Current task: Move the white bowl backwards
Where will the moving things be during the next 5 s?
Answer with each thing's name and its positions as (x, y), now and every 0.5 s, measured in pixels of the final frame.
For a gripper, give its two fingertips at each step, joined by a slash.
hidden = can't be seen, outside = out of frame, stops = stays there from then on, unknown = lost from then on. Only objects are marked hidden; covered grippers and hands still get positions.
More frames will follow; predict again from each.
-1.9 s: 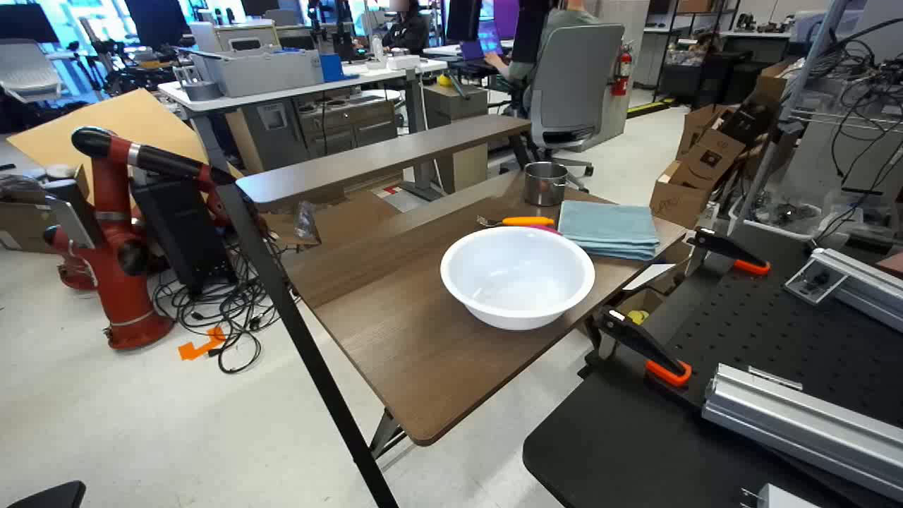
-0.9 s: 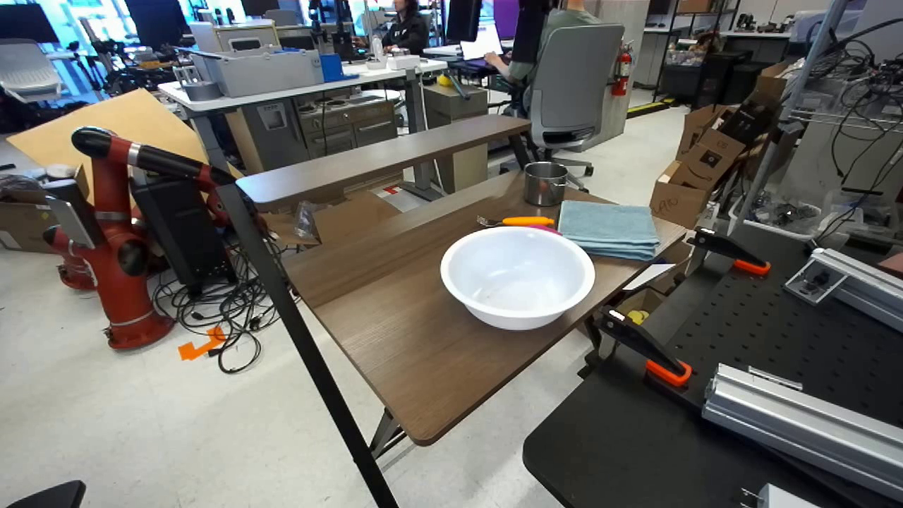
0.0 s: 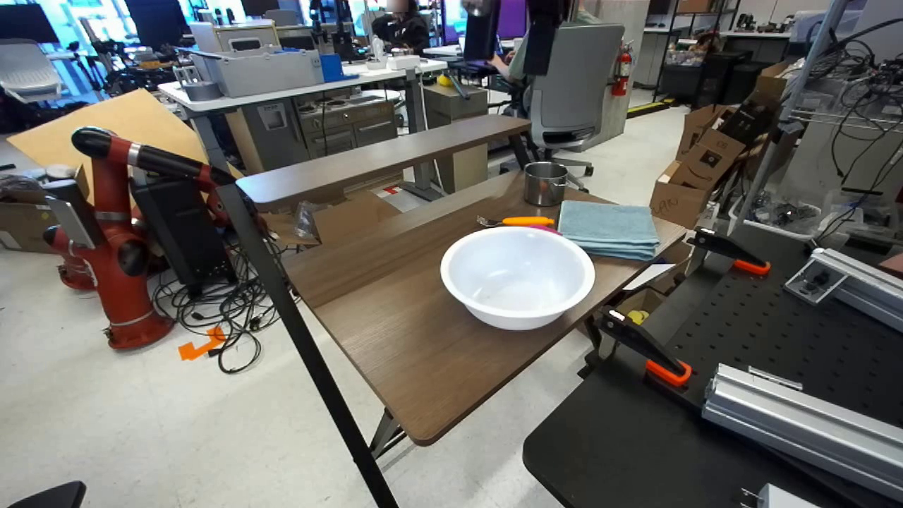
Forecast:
gripper: (536, 73)/(485, 60) (595, 126)/(563, 127) (624, 166)/(593, 173) (642, 197)/(607, 202) (655, 225)/(617, 222) (650, 243)/(609, 239) (620, 240)/(578, 236) (601, 251)/(557, 248) (583, 265)/(558, 265) (571, 267)/(568, 266) (572, 267)/(568, 267)

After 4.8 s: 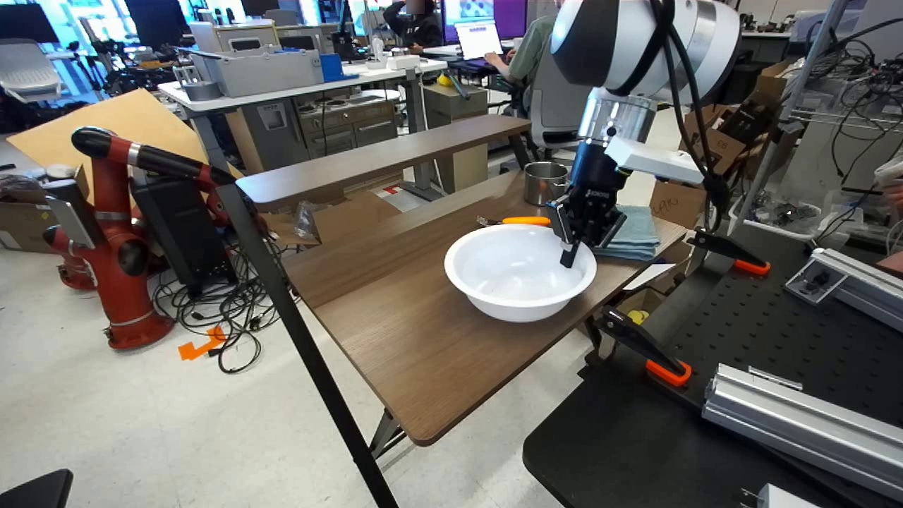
white bowl: (521, 272) (517, 251) (508, 224) (481, 186) (438, 173) (402, 197) (386, 227) (374, 241) (364, 245) stops
gripper: (571, 267)/(568, 267) (572, 263)/(568, 263) (561, 221)/(558, 221) (535, 184)/(531, 183) (493, 176)/(490, 175) (459, 197)/(455, 197) (446, 228)/(442, 228) (431, 238)/(427, 238) (423, 245)/(419, 245) (421, 246)/(416, 245) (434, 248)/(402, 246)

